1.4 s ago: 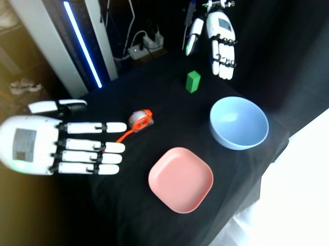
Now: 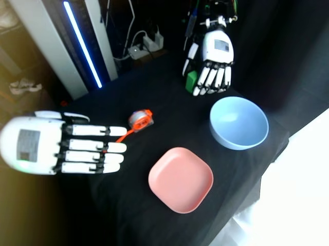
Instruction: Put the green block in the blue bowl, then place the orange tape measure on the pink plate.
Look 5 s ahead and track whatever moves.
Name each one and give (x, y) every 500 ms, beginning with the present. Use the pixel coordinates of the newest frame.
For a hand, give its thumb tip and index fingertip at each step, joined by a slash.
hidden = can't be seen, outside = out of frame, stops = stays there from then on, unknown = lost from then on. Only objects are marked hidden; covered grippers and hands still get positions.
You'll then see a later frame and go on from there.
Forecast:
green block: (192, 81) (206, 81) (220, 80) (230, 106) (236, 131) (234, 130) (232, 128) stops
orange tape measure: (140, 120) (140, 120) (140, 120) (140, 120) (140, 120) (140, 120) (140, 120) (140, 120) (140, 120) (140, 121) (147, 131)
left robot hand: (89, 120)/(126, 131) (90, 119)/(127, 131) (92, 119)/(128, 132) (93, 120)/(129, 132) (96, 119)/(132, 129) (105, 106)/(143, 110) (114, 93)/(154, 92) (123, 99)/(163, 100) (129, 109)/(162, 110) (132, 116)/(156, 112) (137, 118)/(162, 119)
right robot hand: (184, 75)/(195, 95) (200, 69)/(209, 93) (215, 64)/(223, 92) (217, 85)/(235, 112) (213, 104)/(241, 127) (198, 84)/(230, 104) (184, 63)/(220, 80) (177, 56)/(212, 72) stops

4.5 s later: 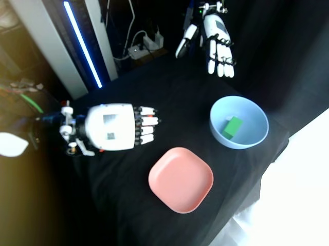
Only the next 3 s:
orange tape measure: (140, 121) (147, 131) (172, 147) (174, 164) (175, 170) stops
left robot hand: (132, 116)/(156, 112) (137, 118)/(162, 119) (161, 137)/(187, 142) (169, 144)/(211, 160) (165, 120)/(224, 145) (106, 89)/(146, 103) (79, 79)/(89, 101)
right robot hand: (177, 57)/(211, 73) (179, 58)/(213, 73) (179, 58)/(213, 73) (178, 58)/(212, 74) (178, 57)/(213, 72) (178, 49)/(216, 57) (179, 38)/(222, 45)

